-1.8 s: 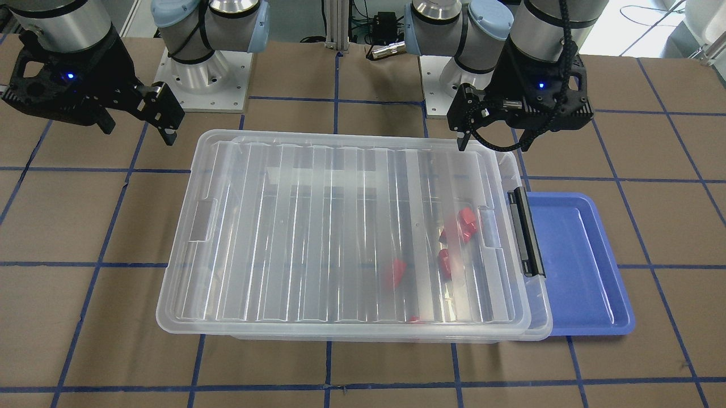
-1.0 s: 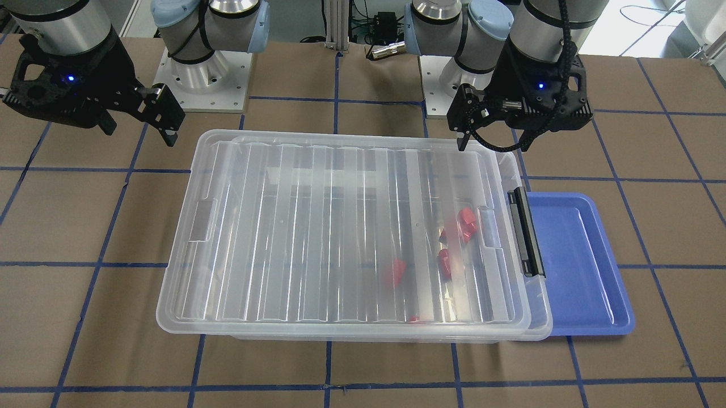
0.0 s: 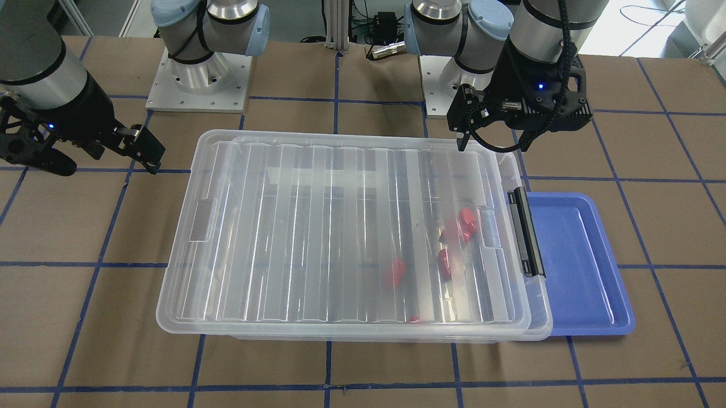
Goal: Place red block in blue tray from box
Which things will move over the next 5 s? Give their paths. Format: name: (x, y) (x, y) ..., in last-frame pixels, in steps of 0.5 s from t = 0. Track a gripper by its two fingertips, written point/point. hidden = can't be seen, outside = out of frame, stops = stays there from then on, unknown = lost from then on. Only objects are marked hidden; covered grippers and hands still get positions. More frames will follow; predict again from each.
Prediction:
clear plastic box lid: (345, 231) (345, 231) (345, 231) (344, 231) (343, 231) (341, 231) (326, 231) (295, 230) (265, 229) (244, 229) (234, 228)
robot's left gripper: (519, 148)/(462, 148) (519, 148)/(462, 147) (519, 148)/(462, 148) (519, 148)/(463, 148) (520, 147)/(463, 147) (520, 147)/(464, 146) (512, 161)/(457, 160) (511, 163)/(457, 161) (514, 190)/(459, 183) (495, 231)/(447, 228) (485, 237)/(442, 243)
robot's right gripper: (158, 178)/(107, 165) (178, 206)/(126, 196) (192, 217)/(143, 208) (195, 222)/(146, 214) (194, 224)/(146, 215) (190, 224)/(141, 215) (179, 224)/(129, 215) (148, 223)/(96, 215) (109, 219)/(54, 214) (80, 214)/(24, 209) (73, 213)/(17, 208)

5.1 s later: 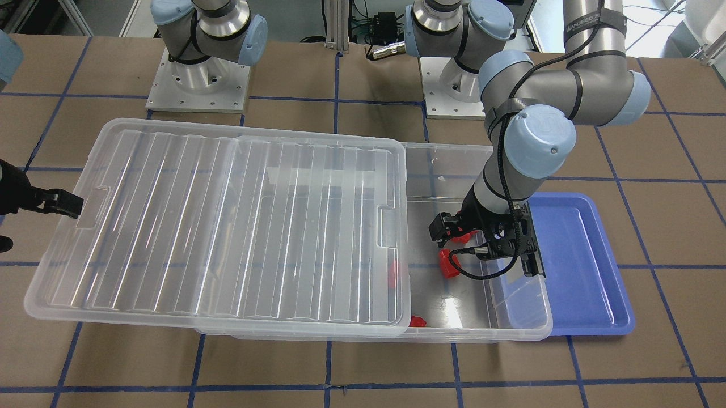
red block: (449, 263) (449, 263) (449, 263) (453, 260) (460, 253) (470, 247) (534, 234) (551, 244) (564, 256) (563, 259) (558, 259)
robot's left gripper: (481, 238)/(439, 244) (478, 249)/(438, 252) (470, 252)/(432, 256) (463, 262)/(434, 266) (459, 265)/(444, 267) (473, 246)/(456, 247) (534, 227)/(517, 229) (591, 246)/(576, 245) (574, 257)/(561, 257) (588, 255)/(556, 253) (592, 230)/(548, 230)
robot's right gripper: (73, 213)/(16, 208) (68, 212)/(11, 208) (54, 200)/outside (49, 191)/outside (48, 192)/outside (41, 192)/outside (41, 197)/outside (36, 198)/outside (42, 205)/outside (50, 213)/outside (61, 216)/(8, 209)

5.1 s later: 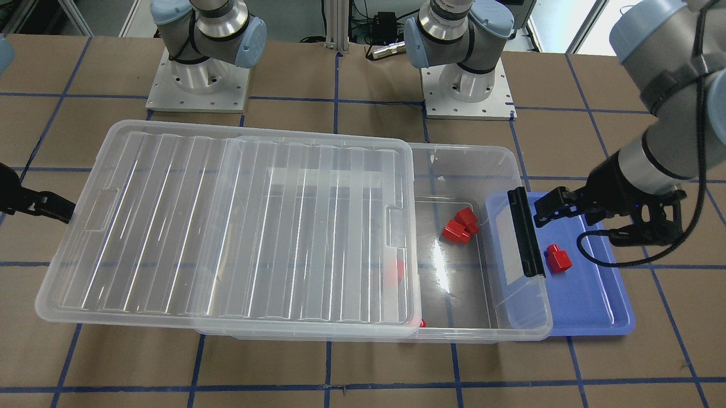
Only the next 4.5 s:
clear plastic box lid: (240, 229) (273, 230) (306, 231) (329, 231) (340, 231) stops
robot's left gripper: (585, 221)/(539, 223) (544, 170)/(490, 171) (532, 159)/(477, 158) (539, 154)/(483, 154) (540, 150)/(484, 150) (536, 156)/(481, 156) (539, 152)/(484, 152) (538, 153)/(483, 153) (536, 150)/(482, 150) (535, 147)/(480, 147)
robot's right gripper: (67, 218)/(14, 210) (101, 221)/(48, 213) (132, 223)/(80, 214) (158, 223)/(106, 215) (169, 222)/(117, 215) (177, 222)/(125, 215) (157, 216)/(99, 207) (164, 171)/(106, 161) (175, 141)/(118, 132) (177, 135)/(121, 126)

